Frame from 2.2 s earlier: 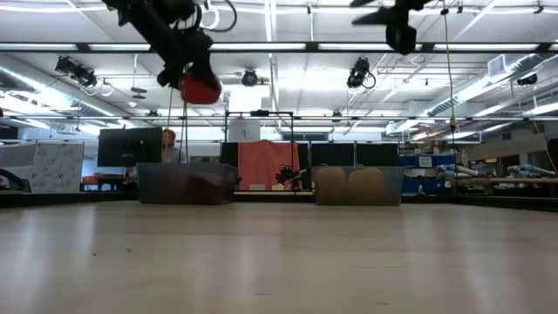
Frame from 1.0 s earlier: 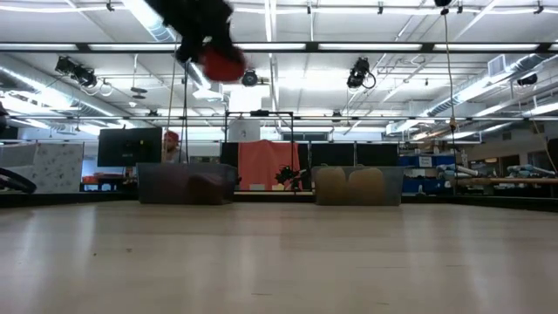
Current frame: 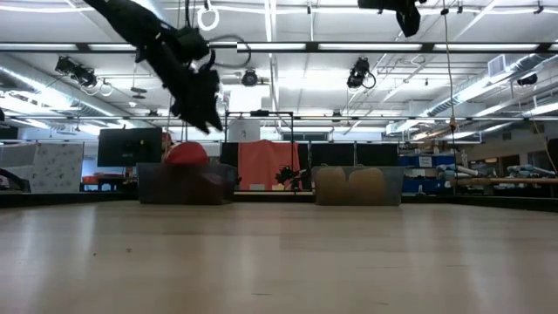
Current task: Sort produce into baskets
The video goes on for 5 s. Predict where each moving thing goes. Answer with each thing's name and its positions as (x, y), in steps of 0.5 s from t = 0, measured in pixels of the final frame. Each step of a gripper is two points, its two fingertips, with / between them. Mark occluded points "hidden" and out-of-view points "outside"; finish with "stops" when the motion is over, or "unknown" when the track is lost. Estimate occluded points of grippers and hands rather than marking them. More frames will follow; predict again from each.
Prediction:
robot's left gripper: (208, 135)/(220, 133) (269, 59)/(267, 36) outside (231, 20)/(231, 19) (199, 70)/(199, 70) (172, 65)/(172, 65) (163, 70)/(163, 70) (158, 82)/(158, 82) (155, 76)/(155, 76) (150, 81)/(149, 80) (148, 89)/(148, 89)
robot's right gripper: (359, 4)/(359, 4) outside outside outside (406, 11)/(406, 11) (436, 10)/(436, 10) (440, 32)/(440, 33) (438, 51)/(438, 51) (440, 45)/(440, 46) (438, 48)/(438, 49) (446, 60)/(445, 60)

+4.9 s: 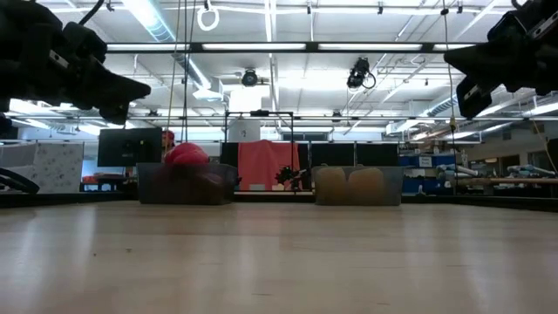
robot's right gripper: (444, 59)/(444, 59) (450, 68)/(450, 68) (452, 70)/(449, 72) stops

